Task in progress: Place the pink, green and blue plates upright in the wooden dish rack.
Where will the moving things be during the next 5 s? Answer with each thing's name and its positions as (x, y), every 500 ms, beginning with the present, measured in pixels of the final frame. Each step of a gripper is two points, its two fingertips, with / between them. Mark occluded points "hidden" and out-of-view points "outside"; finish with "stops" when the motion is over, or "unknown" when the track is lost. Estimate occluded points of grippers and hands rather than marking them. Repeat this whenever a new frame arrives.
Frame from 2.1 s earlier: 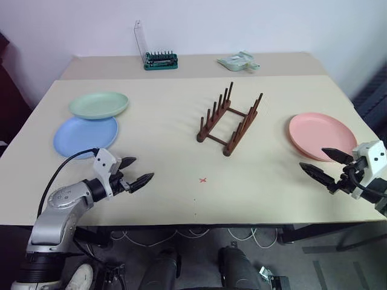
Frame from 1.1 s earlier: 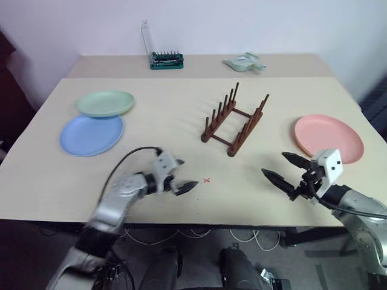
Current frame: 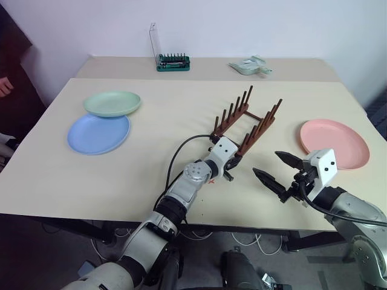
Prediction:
wooden dish rack: (245, 125) (236, 137) (233, 144) (235, 146) (231, 139) (230, 134) (232, 132) (228, 130) (230, 130) (232, 130) (235, 130)
pink plate: (335, 144) (323, 138) (327, 140) (330, 142) (326, 140) (324, 140) (324, 140) (320, 137) (323, 137) (310, 99) (292, 62)
green plate: (112, 104) (100, 107) (104, 106) (107, 105) (103, 106) (103, 107) (103, 107) (97, 108) (99, 106) (102, 105) (104, 104)
blue plate: (99, 133) (87, 138) (91, 136) (94, 135) (90, 136) (89, 137) (89, 137) (84, 139) (86, 138) (89, 137) (91, 135)
left gripper: (241, 157)/(234, 152) (215, 170)/(211, 161) (198, 183)/(196, 176) (189, 193)/(187, 190) (204, 170)/(202, 167) (200, 156)/(197, 154) (199, 155)/(196, 153) (195, 163)/(192, 160) (215, 180)/(212, 178) (212, 174)/(210, 172) (207, 168)/(204, 165)
right gripper: (252, 168)/(275, 152) (262, 182)/(284, 166) (259, 187)/(271, 177) (258, 185)/(261, 182) (253, 166)/(257, 164) (254, 157)/(258, 155) (257, 154)/(261, 152) (284, 166)/(293, 158) (304, 161)/(314, 154) (298, 121)/(306, 117) (289, 82)/(296, 80)

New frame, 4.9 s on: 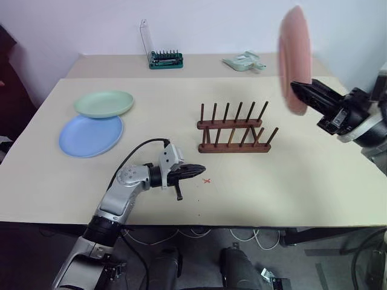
pink plate: (295, 60) (280, 69) (278, 87) (274, 101) (269, 109) stops
green plate: (104, 104) (104, 104) (103, 104) (102, 105) (100, 105) (97, 106) (99, 102) (100, 98) (109, 103) stops
blue plate: (91, 135) (91, 135) (89, 136) (88, 136) (87, 137) (84, 137) (86, 135) (85, 135) (84, 136) (85, 133) (83, 132)
left gripper: (206, 169)/(204, 166) (209, 164)/(207, 161) (209, 164)/(207, 161) (208, 163)/(205, 160) (205, 160)/(202, 157) (126, 112)/(111, 109) (87, 113)/(75, 113) (82, 118)/(76, 119) (85, 100)/(73, 105) (90, 98)/(80, 110) (97, 107)/(88, 111)
right gripper: (290, 83)/(298, 81) (282, 75)/(289, 74) (282, 86)/(289, 86) (295, 83)/(302, 83) (325, 60)/(336, 61) (243, 113)/(257, 89) (216, 134)/(226, 111) (220, 138)/(232, 117) stops

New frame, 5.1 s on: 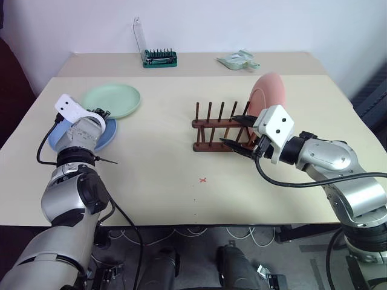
green plate: (110, 101) (117, 97) (182, 65) (204, 67) (198, 70) (198, 63) (216, 35) (239, 65) (238, 87) (236, 104) (234, 109)
left gripper: (99, 109)/(90, 111) (94, 109)/(90, 111) (148, 71)/(144, 76) (166, 72)/(161, 76) (155, 72)/(147, 80) (125, 59)/(103, 75) (169, 132)/(147, 119) (207, 160)/(189, 140) (213, 163)/(196, 142) (203, 157)/(185, 137) (205, 155)/(186, 134)
right gripper: (220, 138)/(231, 117) (220, 138)/(231, 117) (203, 120)/(207, 97) (197, 121)/(198, 102) (197, 113)/(196, 109) (196, 103)/(197, 100) (207, 68)/(216, 66) (232, 76)/(239, 75) (234, 91)/(241, 91) (232, 100)/(240, 100) (228, 95)/(244, 95)

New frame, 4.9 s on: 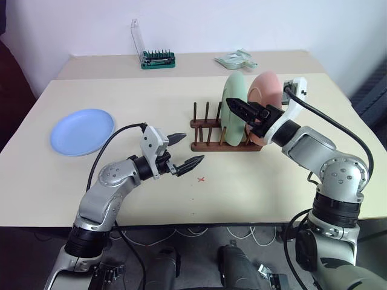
blue plate: (82, 132) (82, 132) (78, 132) (81, 130) (82, 130) (153, 58) (190, 62) (182, 66) (181, 69) (190, 81) (198, 89)
left gripper: (205, 155)/(187, 134) (203, 154)/(185, 134) (82, 100)/(60, 112) (65, 139)/(51, 146) (57, 139)/(52, 141) (115, 54)/(109, 59) (150, 52)/(145, 57) (109, 30)/(86, 46) (80, 45)/(54, 60) (143, 110)/(119, 106) (169, 139)/(147, 126)
right gripper: (226, 98)/(241, 100) (235, 80)/(257, 78) (189, 119)/(205, 88) (189, 121)/(204, 91) (192, 122)/(207, 93) (186, 120)/(195, 88) (184, 119)/(186, 94) (181, 114)/(180, 102) (179, 105)/(179, 99) (182, 93)/(189, 91) (190, 87)/(200, 88)

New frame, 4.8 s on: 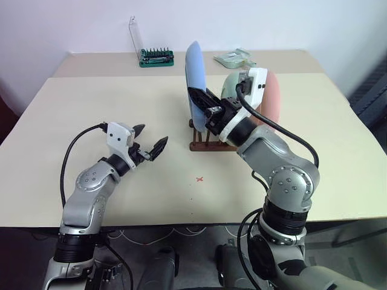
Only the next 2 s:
blue plate: (196, 86) (202, 93) (205, 105) (202, 109) (205, 109)
left gripper: (168, 137)/(145, 124) (170, 143)/(149, 129) (173, 152)/(153, 136) (175, 155)/(156, 138) (171, 156)/(151, 139)
right gripper: (187, 88)/(197, 88) (195, 87)/(204, 87) (198, 88)/(210, 90) (187, 90)/(210, 85) (241, 89)/(262, 75)

